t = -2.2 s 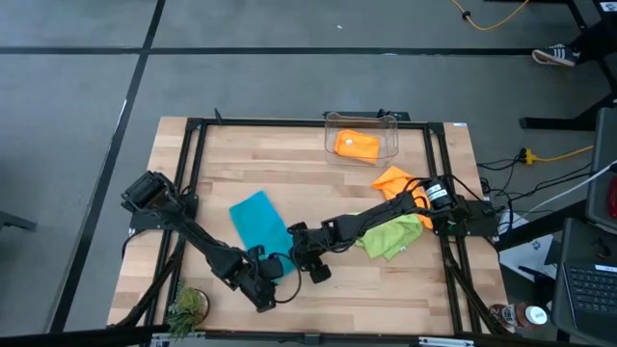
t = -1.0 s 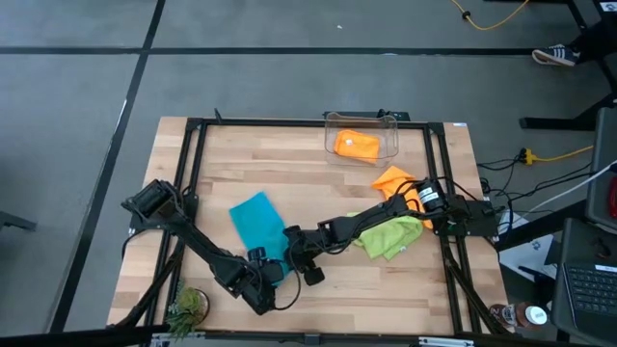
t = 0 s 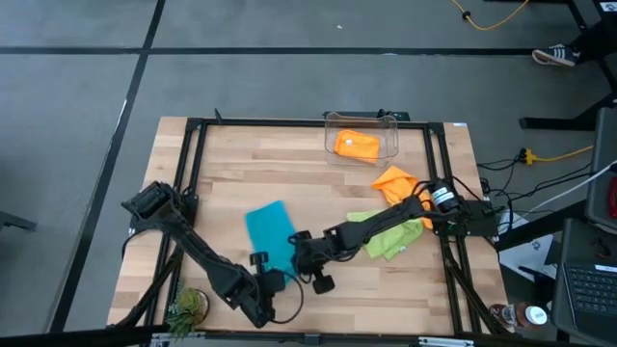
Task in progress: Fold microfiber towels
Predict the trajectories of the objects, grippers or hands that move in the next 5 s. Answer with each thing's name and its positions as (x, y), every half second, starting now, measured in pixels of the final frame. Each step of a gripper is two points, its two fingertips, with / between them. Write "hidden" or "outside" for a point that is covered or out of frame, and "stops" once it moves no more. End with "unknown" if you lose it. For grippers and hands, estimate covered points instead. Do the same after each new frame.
teal towel: (274, 246) (280, 256) (299, 271) (302, 262) (295, 252) (291, 250) (287, 248) (283, 249) (283, 249) (283, 249) (282, 255)
robot's left gripper: (278, 284)/(278, 284) (288, 287)/(288, 287) (305, 291)/(305, 291) (297, 257)/(297, 257) (273, 220)/(273, 220) (273, 231)/(273, 231) (272, 254)/(272, 254) (267, 261)/(267, 268) (269, 261)/(270, 274) (253, 226)/(255, 238) (257, 216)/(260, 228)
robot's right gripper: (299, 271)/(298, 271) (302, 274)/(302, 274) (315, 274)/(315, 274) (303, 243)/(303, 243) (283, 214)/(283, 214) (286, 225)/(286, 225) (297, 249)/(297, 249) (297, 273)/(295, 263) (295, 271)/(293, 258) (277, 255)/(278, 244) (270, 248)/(273, 239)

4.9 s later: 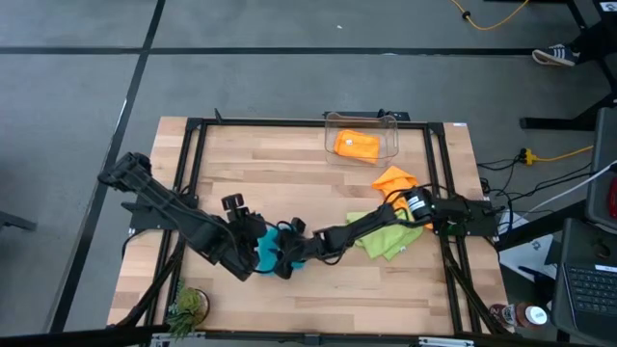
teal towel: (281, 251) (290, 271) (297, 268) (303, 263) (296, 253) (290, 218) (306, 200) stops
robot's left gripper: (257, 216)/(260, 228) (256, 220)/(259, 233) (255, 226)/(257, 238) (249, 228)/(252, 240) (248, 227)/(251, 239) (248, 228)/(251, 240) (248, 228)/(251, 240) (252, 232)/(255, 244) (255, 233)/(259, 245) (257, 235)/(261, 247) (259, 237)/(263, 249)
robot's right gripper: (270, 249)/(274, 240) (288, 278)/(282, 271) (286, 261)/(283, 251) (287, 259)/(290, 249) (288, 258)/(291, 249) (280, 222)/(279, 214) (300, 209)/(298, 201) (322, 225)/(321, 216) (310, 225)/(310, 216) (308, 226)/(308, 209) (308, 220)/(308, 209)

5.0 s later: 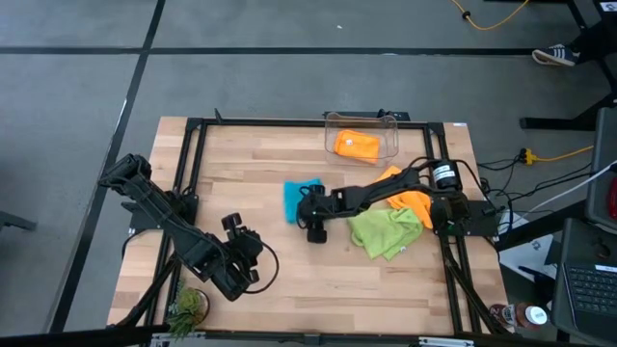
teal towel: (305, 200) (308, 204) (330, 172) (355, 131) (361, 123) (361, 125) (361, 122) (361, 128) (360, 135) (359, 143) (359, 143)
robot's right gripper: (308, 220)/(308, 209) (309, 216)/(309, 215) (331, 175)/(331, 174) (364, 127)/(365, 126) (362, 123)/(362, 122) (361, 107)/(361, 106) (361, 111)/(361, 110) (358, 126)/(358, 125) (354, 155)/(355, 144) (372, 164)/(377, 155) (391, 191)/(397, 183)

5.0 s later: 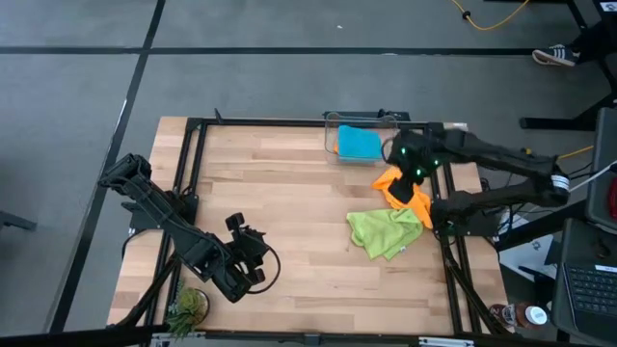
robot's left gripper: (266, 235)/(270, 247) (271, 234)/(276, 246) (275, 237)/(280, 248) (279, 229)/(285, 240) stops
robot's right gripper: (391, 194)/(397, 185) (371, 227)/(376, 219) (366, 229)/(374, 218) (366, 233)/(374, 223) (363, 231)/(369, 220) (360, 232)/(366, 221) (358, 239)/(363, 228) (361, 240)/(365, 229) (345, 241)/(345, 239) (358, 242)/(361, 231) (362, 247)/(367, 232)

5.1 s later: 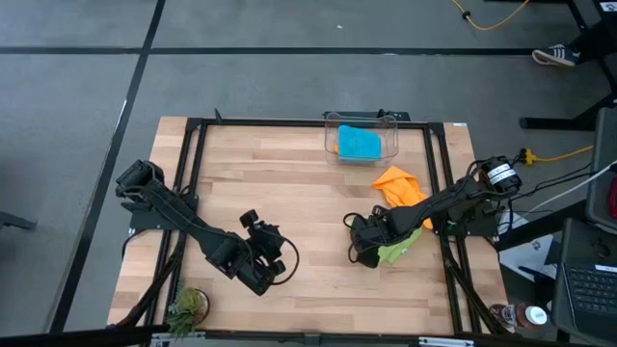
green towel: (387, 236) (387, 236) (387, 236) (388, 237) (389, 239) (388, 240) (385, 241) (382, 243) (369, 253) (356, 262) (351, 263)
robot's left gripper: (280, 227)/(285, 238) (280, 227)/(285, 238) (280, 227)/(285, 238) (280, 227)/(285, 238) (280, 227)/(286, 238) (280, 227)/(286, 238) (280, 227)/(286, 238) (281, 227)/(287, 237) (323, 234)/(325, 247) (341, 243)/(343, 256) (342, 242)/(345, 254)
robot's right gripper: (362, 246)/(367, 232) (361, 244)/(366, 229) (364, 249)/(367, 234) (364, 250)/(368, 235) (369, 255)/(373, 241) (377, 265)/(383, 251) (378, 264)/(383, 253) (372, 254)/(372, 254) (353, 251)/(353, 251) (355, 243)/(355, 243) (355, 239)/(355, 239)

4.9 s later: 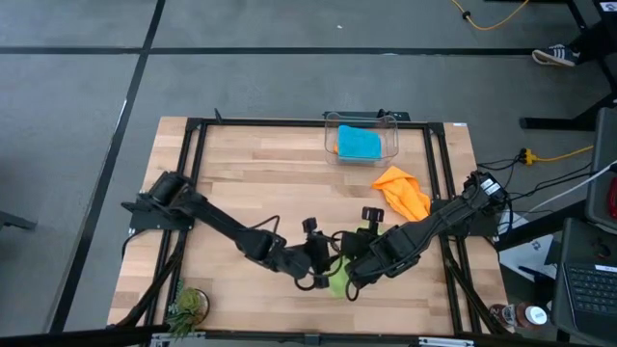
green towel: (352, 262) (350, 264) (345, 260) (340, 256) (335, 253) (307, 238) (303, 241) (300, 244) (299, 246) stops
robot's left gripper: (341, 241)/(344, 253) (335, 259)/(336, 271) (330, 272)/(331, 283) (328, 276)/(329, 283) (307, 253)/(307, 253) (283, 225)/(283, 225) (275, 260)/(275, 260) (256, 228)/(256, 228) (254, 214)/(254, 214) (262, 241)/(262, 241) (268, 268)/(268, 268)
robot's right gripper: (355, 239)/(355, 239) (356, 239)/(356, 238) (356, 239)/(356, 238) (356, 238)/(356, 238) (358, 237)/(358, 237) (349, 228)/(349, 228) (347, 244)/(347, 244) (321, 213)/(321, 212) (323, 197)/(323, 197) (329, 219)/(329, 219) (336, 247)/(335, 246)

